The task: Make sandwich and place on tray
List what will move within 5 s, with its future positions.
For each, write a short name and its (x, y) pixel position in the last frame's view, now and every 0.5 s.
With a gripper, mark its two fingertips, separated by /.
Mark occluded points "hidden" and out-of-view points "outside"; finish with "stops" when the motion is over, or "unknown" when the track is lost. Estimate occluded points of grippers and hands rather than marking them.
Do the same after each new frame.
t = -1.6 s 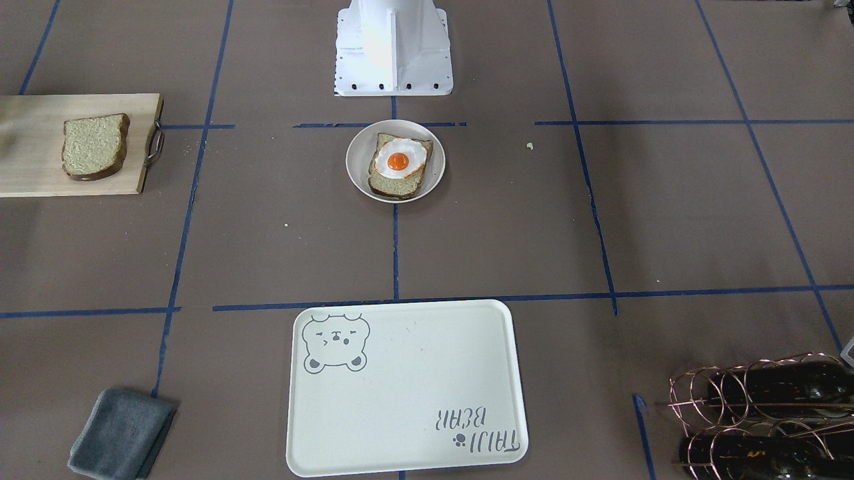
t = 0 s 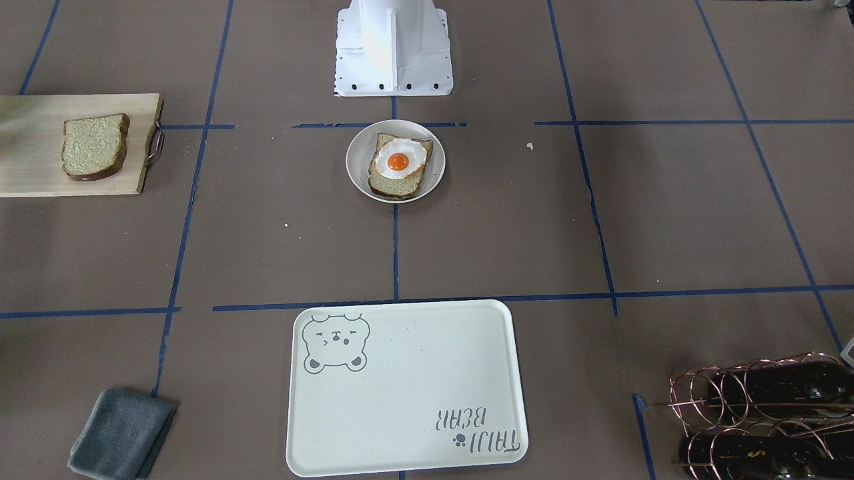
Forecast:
plain bread slice: (95, 145) (95, 145) (95, 145) (95, 145) (95, 145) (95, 145) (95, 145) (101, 140) (107, 134) (113, 128) (173, 143)
robot's left gripper: outside outside outside/(810, 184) (797, 197)/(748, 190) (750, 195)/(705, 188) (739, 191)/(694, 184) stops
robot's right gripper: outside outside outside (14, 162)/outside (56, 149)/(13, 154) (82, 147)/(40, 152) (79, 147)/(56, 150) (72, 148)/(67, 148) (78, 139)/(75, 139) (85, 125)/(83, 126) (142, 136)/(140, 138)

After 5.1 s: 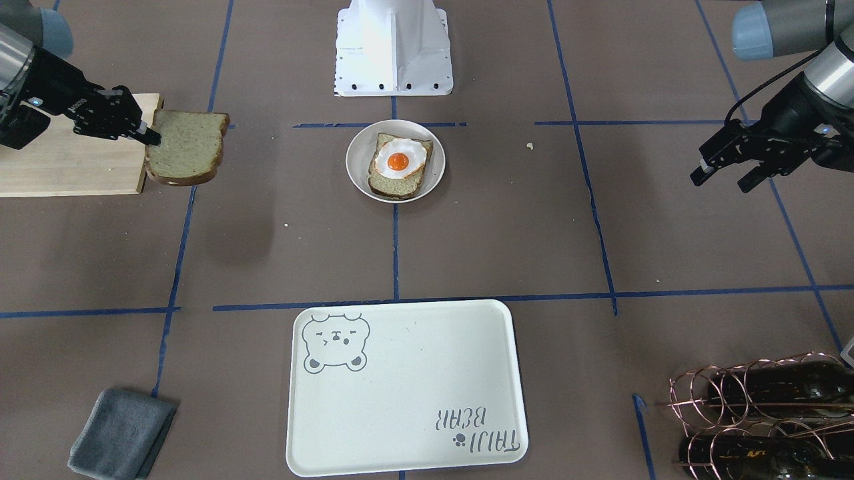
plain bread slice: (187, 147) (274, 146) (362, 144) (387, 147) (390, 150) stops
robot's left gripper: (739, 189)/(695, 182) (739, 189)/(695, 183) (739, 189)/(695, 183) (739, 190)/(696, 184) (739, 191)/(695, 185) (709, 193)/(666, 188) (602, 187)/(559, 182) (502, 171)/(461, 168) (473, 164)/(441, 162) (459, 163)/(431, 161) (452, 164)/(434, 163)
robot's right gripper: (160, 143)/(158, 144) (269, 152)/(267, 153) (349, 140)/(347, 140) (372, 147)/(370, 148) (375, 150)/(369, 152) (374, 151)/(336, 159) (318, 174)/(269, 177) (240, 188)/(184, 194) (173, 190)/(117, 197) (156, 190)/(100, 197) (156, 190)/(100, 197)

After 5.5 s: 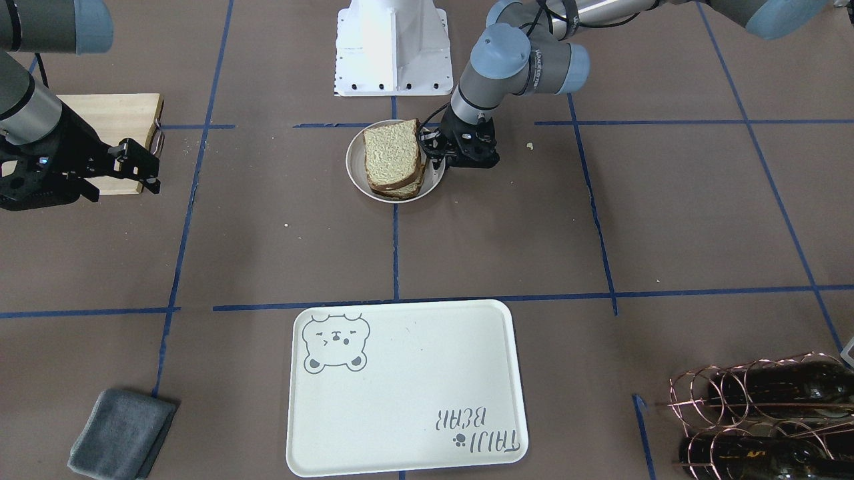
plain bread slice: (392, 155) (385, 155) (378, 156) (381, 190) (397, 268) (404, 335) (401, 373) stops
shallow white bowl: (395, 161) (389, 160) (383, 159) (387, 191) (401, 264) (407, 329) (404, 367) stops
bread slice with fried egg: (399, 165) (394, 165) (389, 164) (391, 195) (402, 263) (407, 325) (406, 363) stops
robot's left gripper: (444, 167)/(433, 166) (437, 163)/(434, 163) (430, 153)/(428, 153) (432, 164)/(430, 164) (441, 217)/(439, 218) (442, 295)/(441, 296) (433, 321)/(432, 323) (432, 323)/(431, 325) (445, 321)/(437, 331) (491, 272)/(464, 293) (560, 225)/(517, 234)
robot's right gripper: (156, 189)/(100, 197) (156, 188)/(99, 196) (151, 189)/(94, 196) (131, 187)/(73, 195) (103, 188)/(43, 197) (100, 192)/(40, 201) (100, 195)/(40, 203) (100, 195)/(40, 204) (100, 195)/(40, 203) (90, 196)/(30, 203) (33, 201)/outside

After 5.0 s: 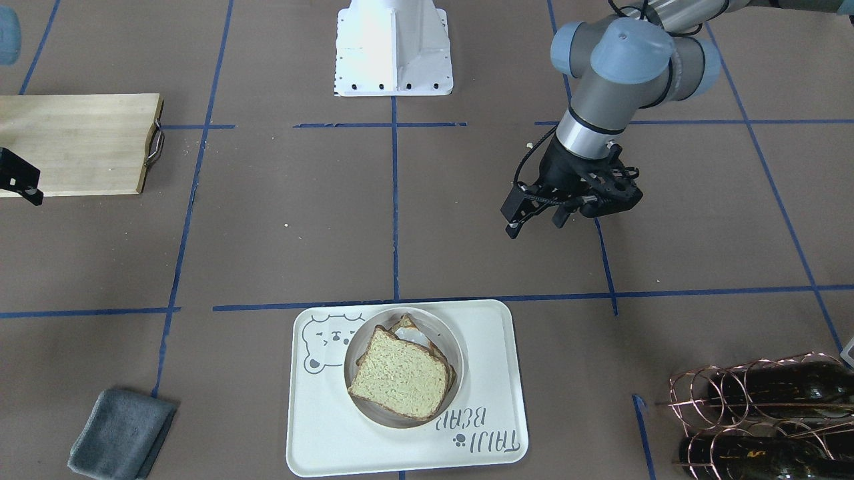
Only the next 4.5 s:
robot's left gripper: (554, 227)/(511, 236) (665, 219)/(611, 221) (828, 207)/(766, 203) outside outside outside stops
robot's right gripper: (38, 200)/outside outside outside outside outside outside outside outside stops

